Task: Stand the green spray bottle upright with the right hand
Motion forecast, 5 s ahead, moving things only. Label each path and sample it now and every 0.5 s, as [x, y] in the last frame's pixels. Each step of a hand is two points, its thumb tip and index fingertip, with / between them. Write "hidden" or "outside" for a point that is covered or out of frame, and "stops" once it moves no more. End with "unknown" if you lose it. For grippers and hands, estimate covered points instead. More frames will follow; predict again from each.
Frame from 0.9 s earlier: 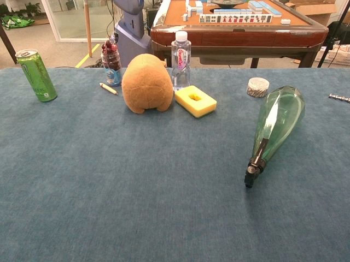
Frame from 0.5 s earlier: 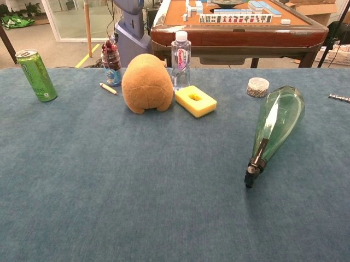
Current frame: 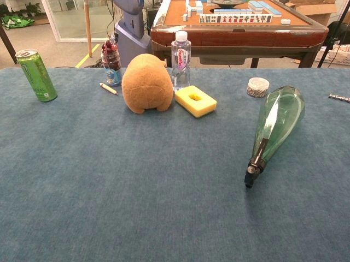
green spray bottle: [276, 127] [276, 127] [273, 127] [260, 128] [246, 128] [246, 128] [243, 127] [243, 127] [238, 117] [240, 89] [242, 90]
right robot hand: outside [346, 154]/[321, 136] [324, 168]/[283, 159] [287, 172]/[250, 165] [276, 151]/[239, 134] [275, 157]/[228, 132] [258, 154]/[214, 132] [248, 156]/[208, 138] [236, 141]/[215, 130] [239, 96]/[225, 81] [252, 67]/[240, 61]

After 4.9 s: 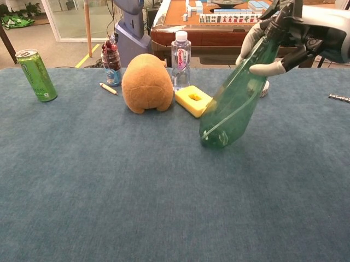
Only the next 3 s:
green spray bottle: [242, 89] [238, 92] [234, 97] [231, 99] [226, 98] stops
right robot hand: [251, 69]/[238, 63] [255, 57]/[244, 55] [243, 70]/[229, 65] [240, 81]/[220, 68] [254, 85]/[234, 52] [291, 64]/[271, 45] outside

